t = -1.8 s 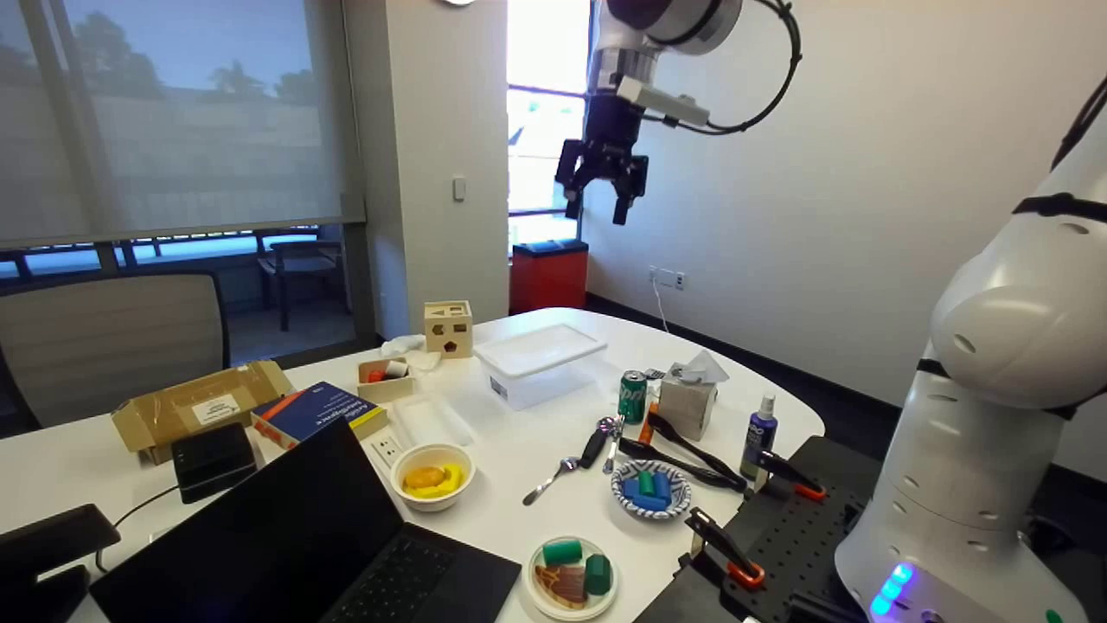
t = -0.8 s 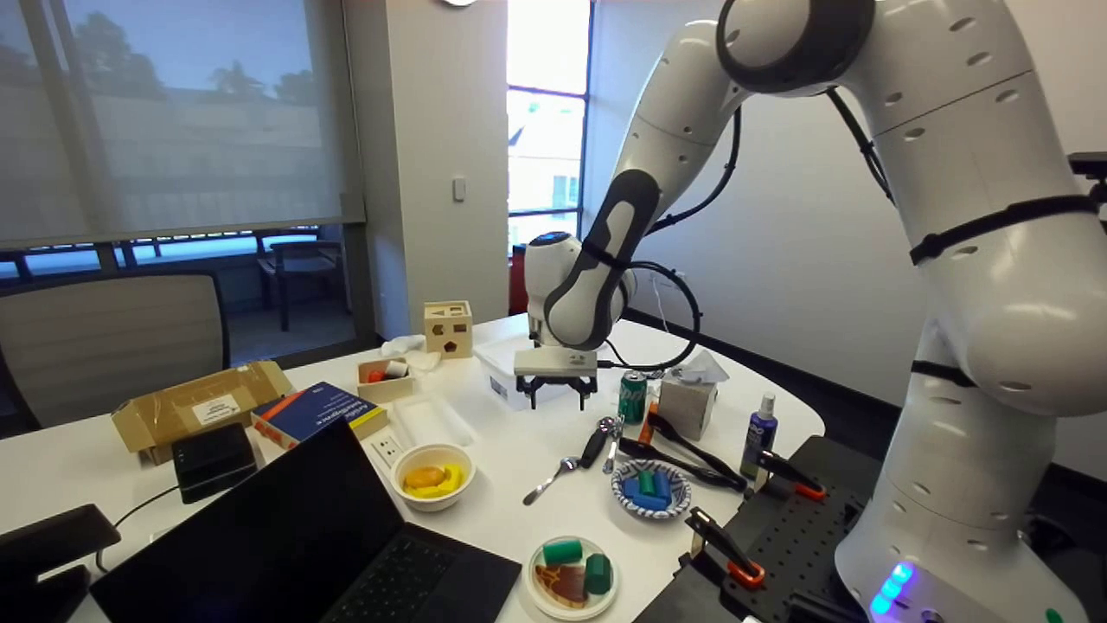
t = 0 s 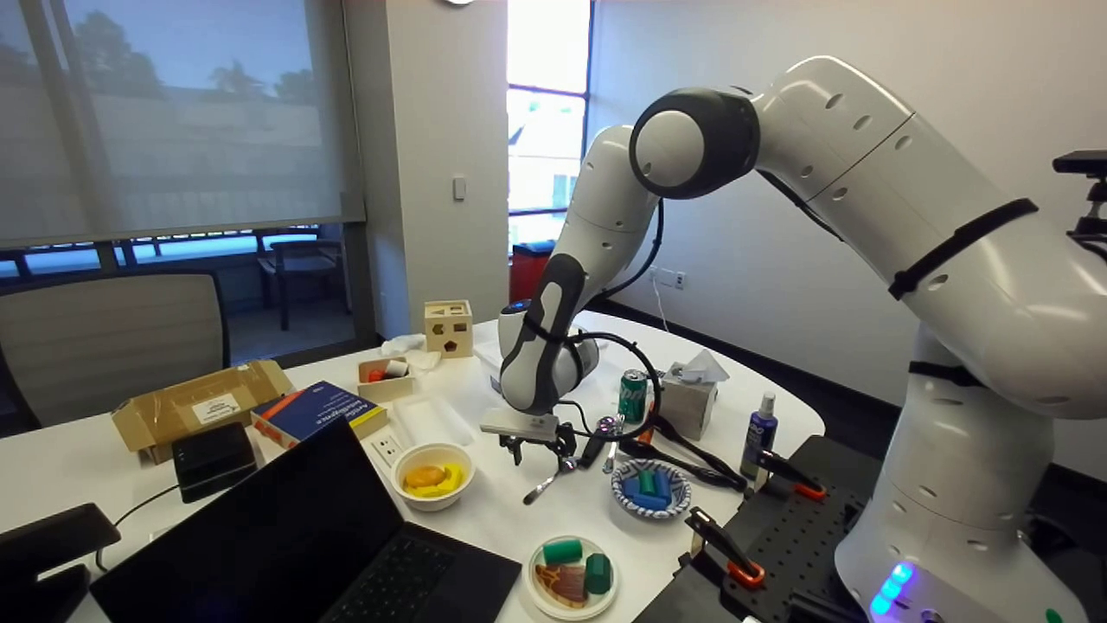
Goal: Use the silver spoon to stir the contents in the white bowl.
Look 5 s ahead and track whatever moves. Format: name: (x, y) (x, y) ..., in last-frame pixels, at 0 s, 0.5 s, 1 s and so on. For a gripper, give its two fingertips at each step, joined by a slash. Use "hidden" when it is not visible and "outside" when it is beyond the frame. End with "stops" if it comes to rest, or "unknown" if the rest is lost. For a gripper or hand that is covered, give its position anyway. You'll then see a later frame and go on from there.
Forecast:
silver spoon: (552, 479) (552, 479) (551, 479) (549, 478) (541, 469) (524, 457) (488, 438) (452, 418) (437, 420) (448, 442) (449, 445)
gripper: (560, 467)/(520, 462) (566, 486)/(527, 478) (561, 493)/(530, 486) (544, 489)/(535, 487) (542, 489)/(536, 487) (522, 457)/(515, 455) (460, 410)/(454, 407) (409, 395)/(403, 390) (423, 457)/(417, 451) (434, 469)/(428, 464) (423, 467)/(417, 461)

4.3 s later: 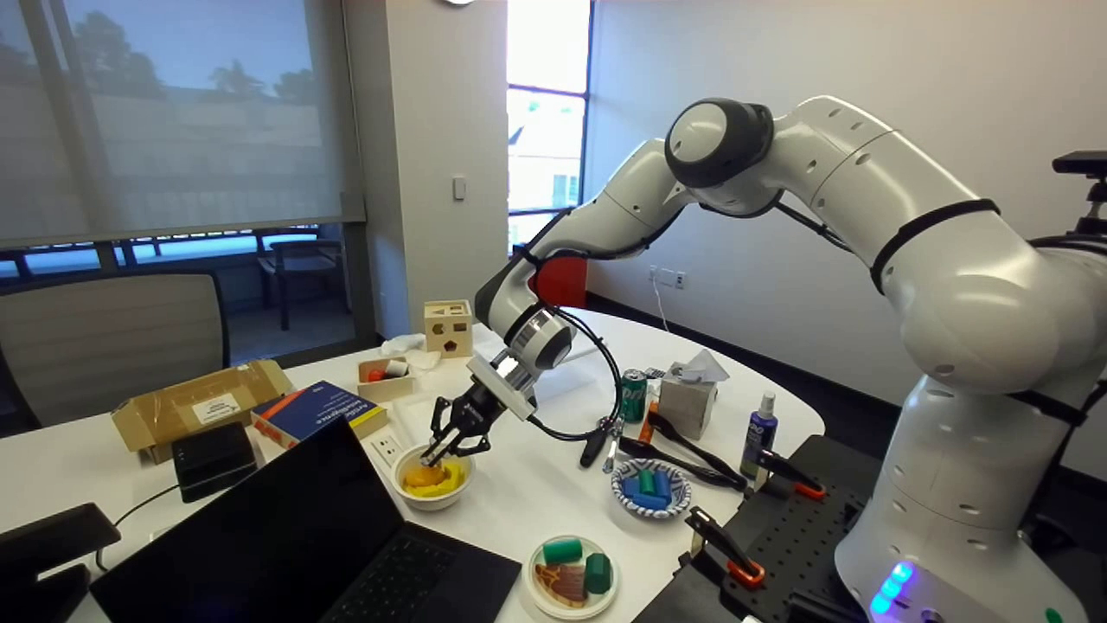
gripper: (432, 467)/(426, 461) (428, 472)/(423, 467) (425, 461)/(420, 456) (433, 477)/(427, 472) (426, 469)/(421, 463) (432, 459)/(427, 454) (432, 477)/(426, 472) (424, 464)/(420, 458) (434, 473)/(428, 467) (436, 490)/(430, 485) (426, 470)/(421, 464)

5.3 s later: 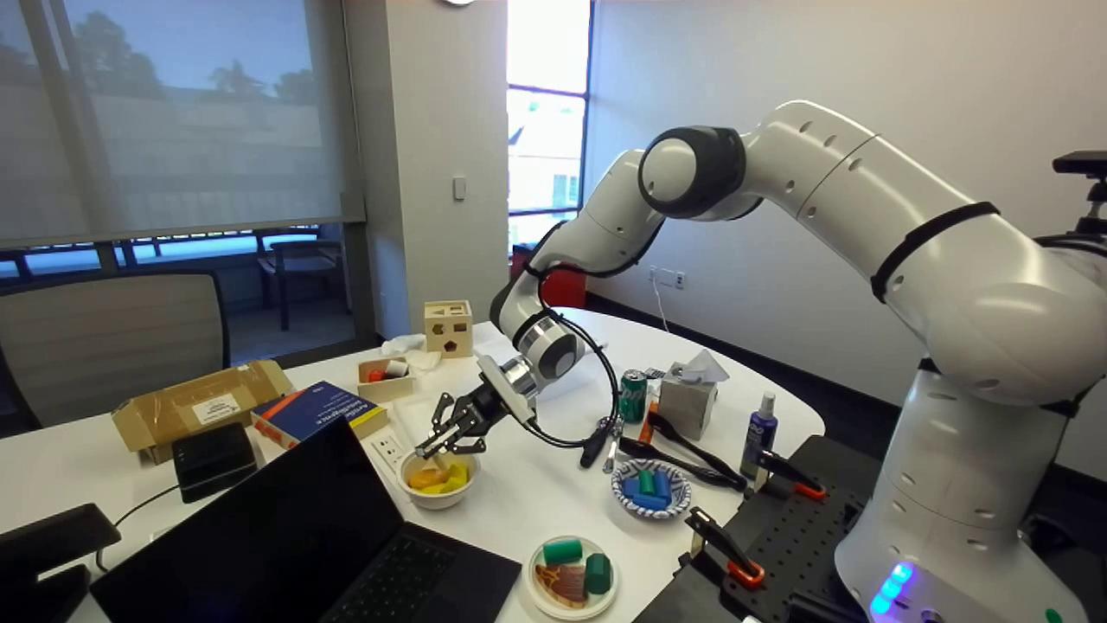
silver spoon: (443, 436) (438, 412) (486, 417) (537, 425) (566, 436) (569, 448) stops
gripper: (426, 459)/(422, 453) (418, 436)/(413, 430) (462, 434)/(457, 429) (537, 438)/(532, 434) (568, 446)/(562, 444) (543, 442)/(517, 431) (489, 452)/(451, 434) (504, 476)/(464, 460) (489, 484)/(470, 477) (477, 479)/(473, 477) (483, 473)/(479, 471)

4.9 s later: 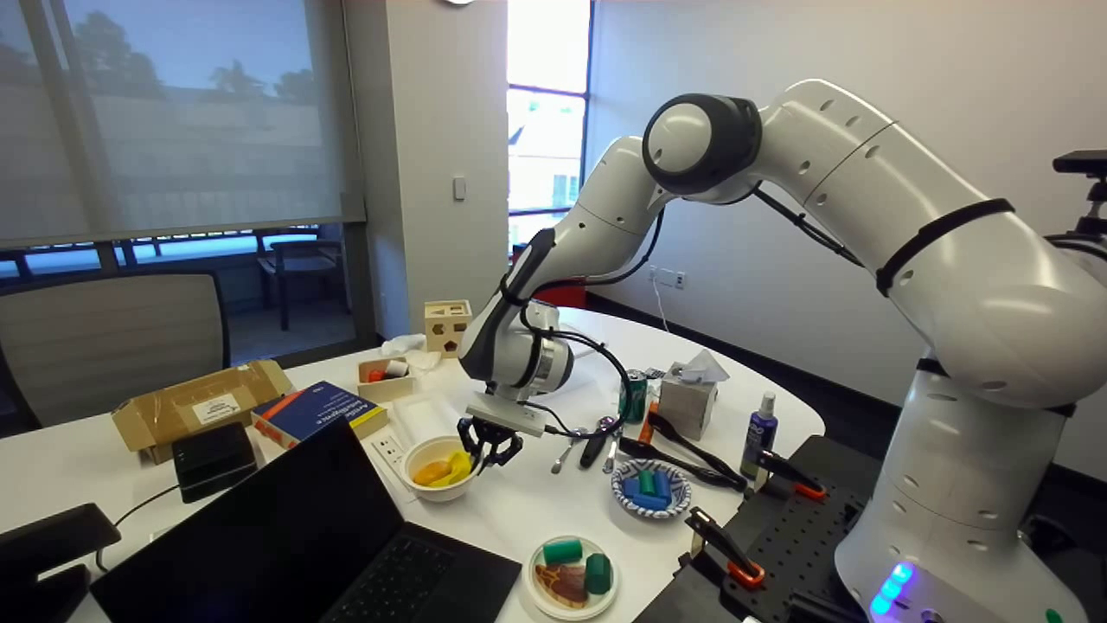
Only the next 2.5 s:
white bowl: (441, 467) (480, 475) (519, 481) (548, 481) (555, 483) (559, 484)
orange toy food: (432, 471) (473, 476) (510, 485) (541, 481) stops
yellow toy food: (453, 471) (492, 476) (531, 483) (559, 483) (564, 486) (568, 489)
gripper: (479, 473)/(475, 472) (518, 478)/(514, 477) (555, 489)/(551, 487) (582, 492)/(579, 490) (600, 501)/(582, 489) (593, 479)/(552, 454)

